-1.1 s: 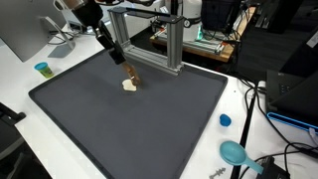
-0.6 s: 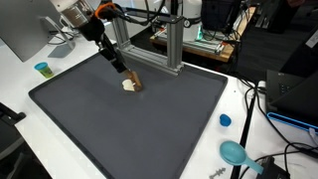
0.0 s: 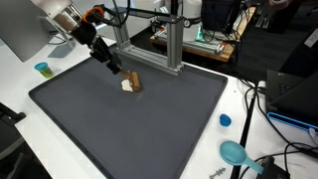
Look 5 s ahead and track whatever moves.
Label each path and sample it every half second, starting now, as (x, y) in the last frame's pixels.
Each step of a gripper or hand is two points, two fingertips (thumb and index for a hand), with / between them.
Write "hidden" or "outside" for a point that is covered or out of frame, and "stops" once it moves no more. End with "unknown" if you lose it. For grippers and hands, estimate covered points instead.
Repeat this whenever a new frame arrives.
wooden roller with black grip block: (127, 77) (126, 77) (121, 76) (123, 76) (120, 76) (119, 77) (112, 79) (98, 81) (91, 74) (91, 64) (99, 57)
human hand: (281, 2)/(275, 4) outside (286, 7)/(282, 10) outside (290, 9)/(286, 14) (287, 7)/(282, 11) outside outside outside outside outside
gripper: (114, 61)/(113, 66) (111, 62)/(110, 68) (106, 61)/(105, 67) (112, 63)/(112, 70) (102, 61)/(101, 67) (104, 63)/(104, 70) (100, 63)/(99, 70) (85, 64)/(82, 71) (76, 52)/(74, 58) (78, 39)/(80, 42) (89, 34)/(92, 36)

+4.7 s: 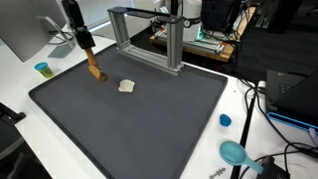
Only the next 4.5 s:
wooden roller with black grip block: (93, 61) (104, 55) (116, 49) (135, 38) (151, 28) (148, 29) (155, 28) stops
gripper: (81, 36)/(84, 39) (96, 32)/(99, 34) (110, 26)/(116, 29) (141, 10)/(148, 11) (145, 6)/(152, 6) (142, 7)/(149, 9) (150, 6)/(158, 7) (151, 6)/(159, 7) (154, 3)/(166, 4) outside

